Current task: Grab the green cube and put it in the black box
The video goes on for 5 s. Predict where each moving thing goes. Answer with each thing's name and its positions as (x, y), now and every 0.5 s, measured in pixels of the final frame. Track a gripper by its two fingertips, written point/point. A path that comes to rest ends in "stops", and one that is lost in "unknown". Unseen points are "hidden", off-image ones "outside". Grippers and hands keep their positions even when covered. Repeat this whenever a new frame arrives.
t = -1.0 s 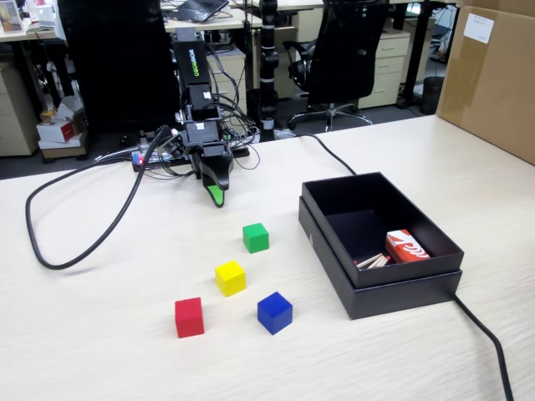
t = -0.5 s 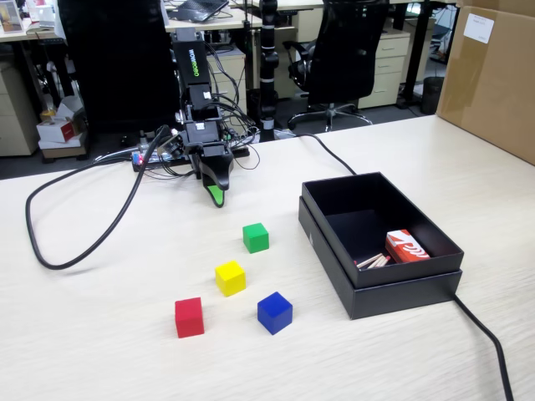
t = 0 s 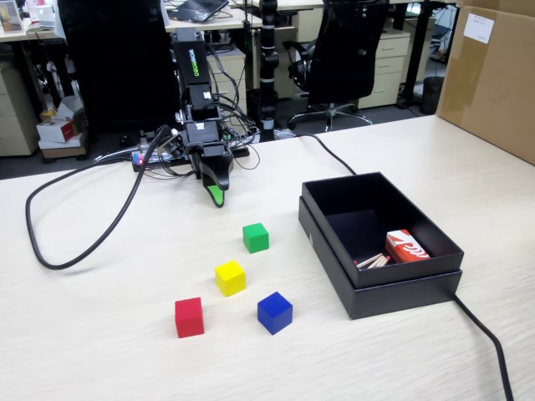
green cube: (256, 237) (256, 237) (256, 237) (256, 237) (256, 237) (256, 237) (256, 233) (257, 229) (294, 169) (341, 188) (348, 201)
black robot gripper: (221, 206)/(225, 190) (221, 206)/(225, 190) (221, 206)/(226, 191) (230, 214)/(236, 205) (242, 223)/(250, 222) (253, 232)/(263, 239) (254, 233)/(263, 239) (256, 233)/(262, 239) (294, 175)/(306, 180) (340, 191)/(352, 196) (338, 184)/(353, 183)

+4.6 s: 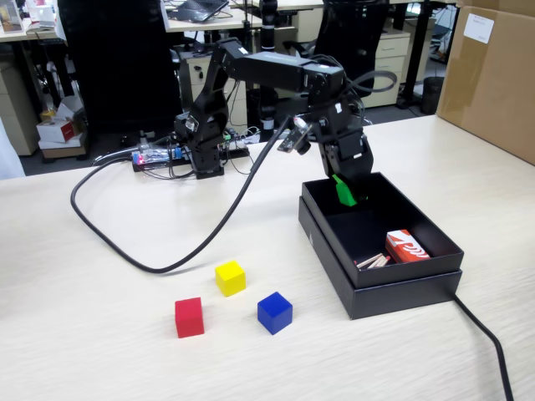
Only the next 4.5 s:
green cube: (350, 191) (348, 203) (345, 215) (343, 225) stops
black robot gripper: (349, 195)/(361, 200) (335, 181)/(351, 179) (321, 168)/(341, 159) (292, 161)/(313, 149) (222, 182)/(233, 177) (218, 201)/(225, 194) (219, 209)/(223, 188) stops

